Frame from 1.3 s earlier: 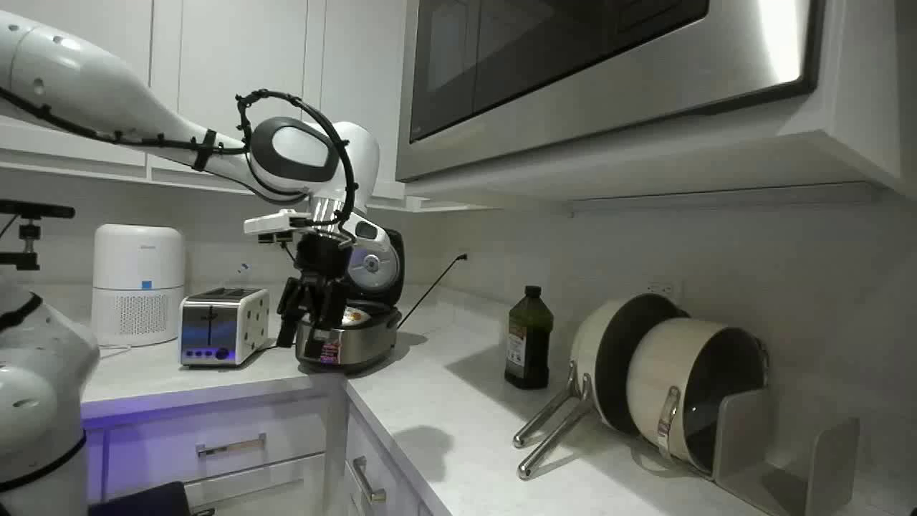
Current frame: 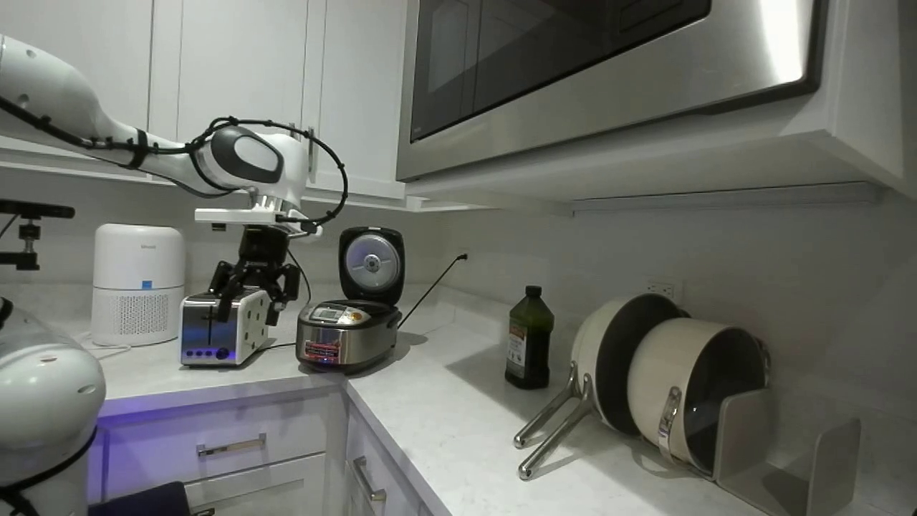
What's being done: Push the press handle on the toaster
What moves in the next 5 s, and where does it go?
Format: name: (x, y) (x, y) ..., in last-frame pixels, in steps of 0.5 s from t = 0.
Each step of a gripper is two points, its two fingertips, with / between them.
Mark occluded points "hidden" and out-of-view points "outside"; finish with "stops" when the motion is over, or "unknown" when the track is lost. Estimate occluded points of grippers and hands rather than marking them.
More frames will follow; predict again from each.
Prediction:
gripper: (271, 325)/(224, 322) (233, 312)/(182, 305) (198, 308)/(144, 301) (195, 302)/(145, 296) (201, 298)/(153, 296) (200, 286)/(154, 286) (200, 286)/(163, 287) (204, 292)/(193, 293) (209, 296)/(209, 296) (210, 305)/(210, 305) (209, 312)/(209, 312)

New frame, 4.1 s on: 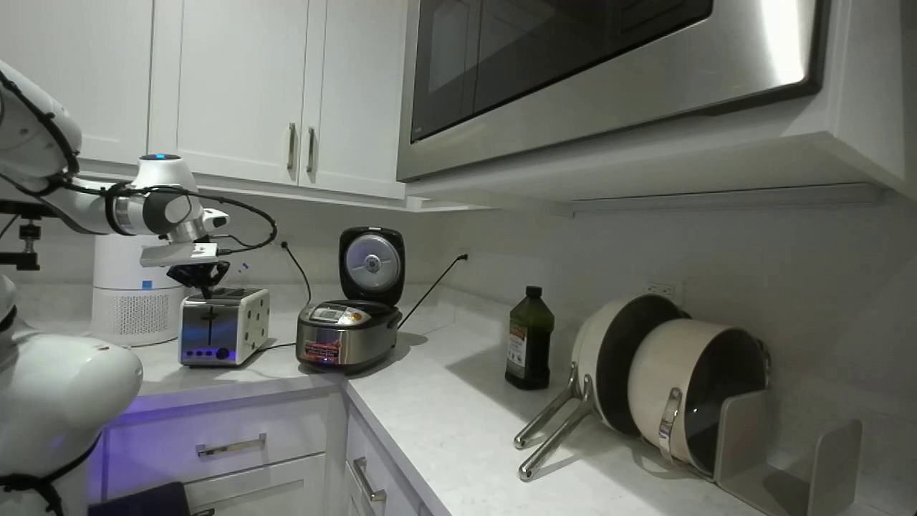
black toaster press handle: (205, 317) (205, 318) (205, 319) (205, 322) (205, 329) (205, 337) stops
gripper: (210, 297)/(209, 297) (210, 306)/(210, 306) (209, 313)/(209, 313) (209, 316)/(208, 316) (209, 324)/(208, 324) (209, 332)/(208, 332) (208, 339)/(208, 339) (208, 342)/(208, 342) (208, 342)/(208, 342) (208, 335)/(208, 335) (212, 316)/(211, 316)

